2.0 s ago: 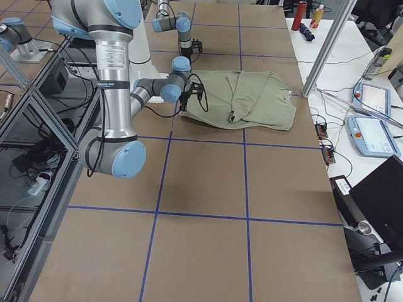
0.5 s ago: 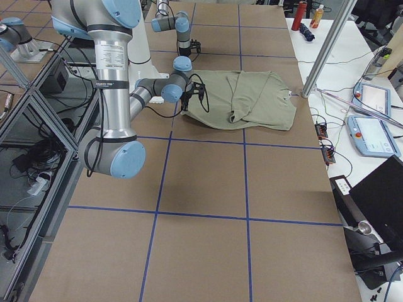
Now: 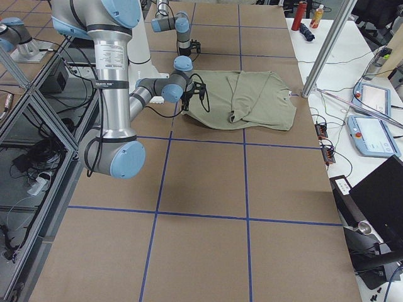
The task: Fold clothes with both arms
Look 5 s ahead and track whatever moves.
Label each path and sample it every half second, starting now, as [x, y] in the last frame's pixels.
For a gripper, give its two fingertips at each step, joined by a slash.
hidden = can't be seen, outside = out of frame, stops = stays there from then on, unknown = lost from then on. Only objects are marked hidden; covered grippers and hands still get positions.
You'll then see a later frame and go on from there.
olive green shirt: [240, 99] [240, 99] [240, 98] [238, 98] [233, 97] [227, 97] [227, 96] [232, 94] [235, 94] [237, 94] [239, 95]
robot's left gripper: [187, 69]/[187, 72] [187, 70]/[187, 72] [185, 70]/[185, 70] [182, 62]/[182, 62] [174, 50]/[174, 50] [172, 46]/[172, 46] [195, 42]/[195, 42] [217, 45]/[217, 45] [232, 48]/[232, 48] [241, 57]/[241, 57] [248, 58]/[248, 58]
robot's right gripper: [187, 110]/[187, 110] [187, 110]/[187, 110] [187, 110]/[187, 110] [185, 106]/[185, 106] [170, 95]/[170, 95] [171, 93]/[171, 93] [200, 102]/[200, 102] [230, 100]/[230, 100] [249, 102]/[249, 102] [262, 107]/[261, 108] [265, 110]/[265, 110]

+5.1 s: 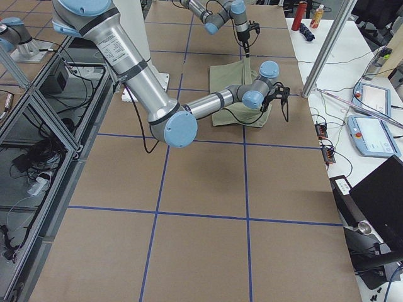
olive green shirt: [239, 95] [239, 95] [240, 95] [240, 96] [240, 96] [241, 97] [241, 97] [241, 97] [241, 97] [241, 96] [223, 103]
robot's right gripper: [265, 110]/[265, 110] [266, 111]/[266, 111] [267, 112]/[267, 113] [265, 111]/[265, 112] [265, 106]/[263, 117] [247, 106]/[244, 119] [225, 111]/[222, 125] [221, 116]/[218, 128] [220, 121]/[219, 125] [217, 122]/[217, 122] [195, 126]/[195, 126]

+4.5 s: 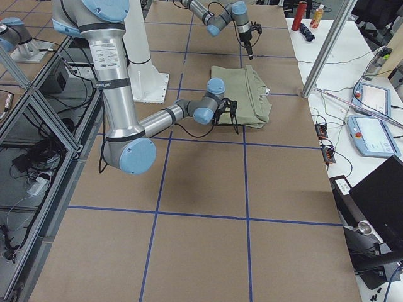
olive green shirt: [241, 96] [223, 103] [206, 111] [193, 116] [193, 116] [193, 116] [193, 116] [193, 116] [193, 116] [193, 116] [197, 113]
robot's left gripper: [249, 54]/[251, 60] [248, 55]/[250, 61] [245, 58]/[246, 64] [244, 57]/[245, 63] [228, 66]/[230, 71] [211, 74]/[214, 79] [206, 75]/[210, 81] [202, 78]/[206, 84] [202, 79]/[206, 84] [203, 80]/[205, 84] [204, 82]/[205, 82]
robot's right gripper: [217, 122]/[217, 122] [195, 126]/[195, 126] [161, 121]/[161, 122] [146, 112]/[145, 114] [170, 95]/[165, 108] [188, 83]/[183, 99] [190, 84]/[186, 100] stops

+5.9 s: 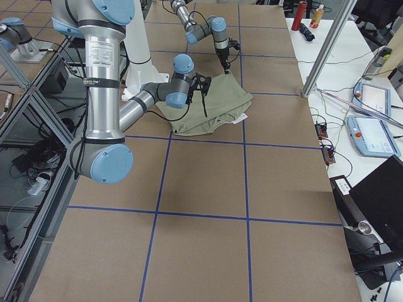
olive green shirt: [207, 106] [216, 102] [226, 99] [235, 95] stops
robot's left gripper: [227, 74]/[227, 74] [250, 72]/[250, 72] [265, 74]/[265, 74] [271, 77]/[272, 78] [275, 69]/[277, 73] [266, 58]/[267, 63] [254, 46]/[255, 51] [250, 44]/[251, 49] [249, 46]/[250, 51] stops
robot's right gripper: [196, 86]/[191, 101] [196, 86]/[191, 101] [196, 85]/[191, 100] [196, 85]/[191, 100] [198, 85]/[193, 100] [206, 87]/[202, 102] [210, 88]/[210, 100] [207, 91]/[211, 101] [202, 95]/[206, 104] [201, 99]/[206, 107] [201, 100]/[207, 109]

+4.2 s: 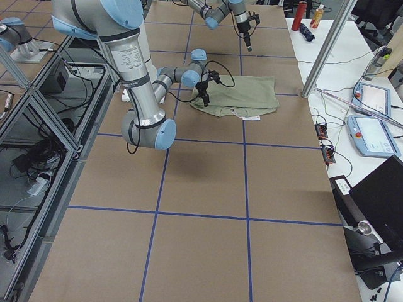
robot's right gripper: [201, 97]/[206, 106] [201, 99]/[207, 108] [202, 102]/[207, 111] [201, 110]/[206, 119] [204, 102]/[209, 112] [207, 95]/[212, 103] [205, 98]/[209, 103] [206, 100]/[208, 103] stops

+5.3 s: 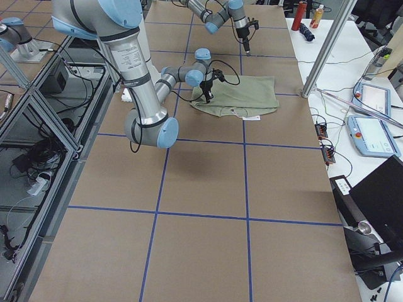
robot's right gripper: [208, 102]/[208, 102] [207, 109]/[207, 109] [203, 111]/[204, 113] [211, 100]/[217, 109] [229, 96]/[235, 105] [241, 100]/[246, 109] [242, 103]/[248, 112] [240, 105]/[246, 114] [237, 105]/[243, 114] [236, 106]/[242, 115] [237, 108]/[243, 116]

